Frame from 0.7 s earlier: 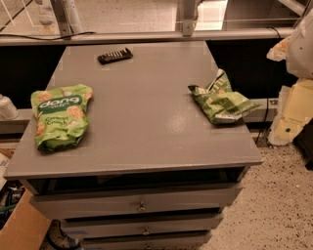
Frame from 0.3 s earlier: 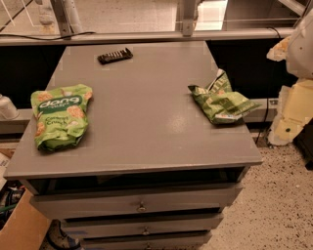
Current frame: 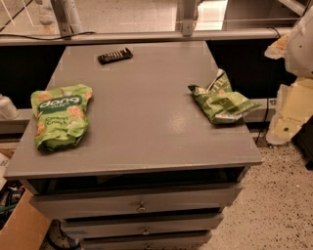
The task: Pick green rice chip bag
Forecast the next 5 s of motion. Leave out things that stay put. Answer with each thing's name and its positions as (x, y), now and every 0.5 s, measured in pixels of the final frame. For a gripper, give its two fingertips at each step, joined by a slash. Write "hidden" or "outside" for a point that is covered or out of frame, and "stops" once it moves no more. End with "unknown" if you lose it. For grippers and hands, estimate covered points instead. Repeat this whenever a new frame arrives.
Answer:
green rice chip bag: (61, 116) (61, 116) (61, 116) (61, 116) (61, 116) (61, 116) (61, 116) (61, 116) (61, 116) (59, 116) (54, 116)
robot gripper: (265, 54)/(269, 142) (208, 61)/(234, 152) (163, 59)/(207, 158) (131, 51)/(185, 156) (111, 39)/(166, 142) (78, 25)/(141, 115) (49, 28)/(123, 95) (40, 41)/(109, 97) (26, 59)/(97, 105) (21, 76)/(87, 114) (30, 93)/(80, 119)

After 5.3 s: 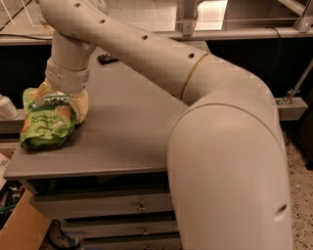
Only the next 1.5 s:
green rice chip bag: (51, 116) (53, 114) (54, 97) (52, 82)
robot gripper: (36, 105)/(76, 123) (43, 104)/(73, 118) (48, 85)/(72, 98) (48, 67)/(70, 82)

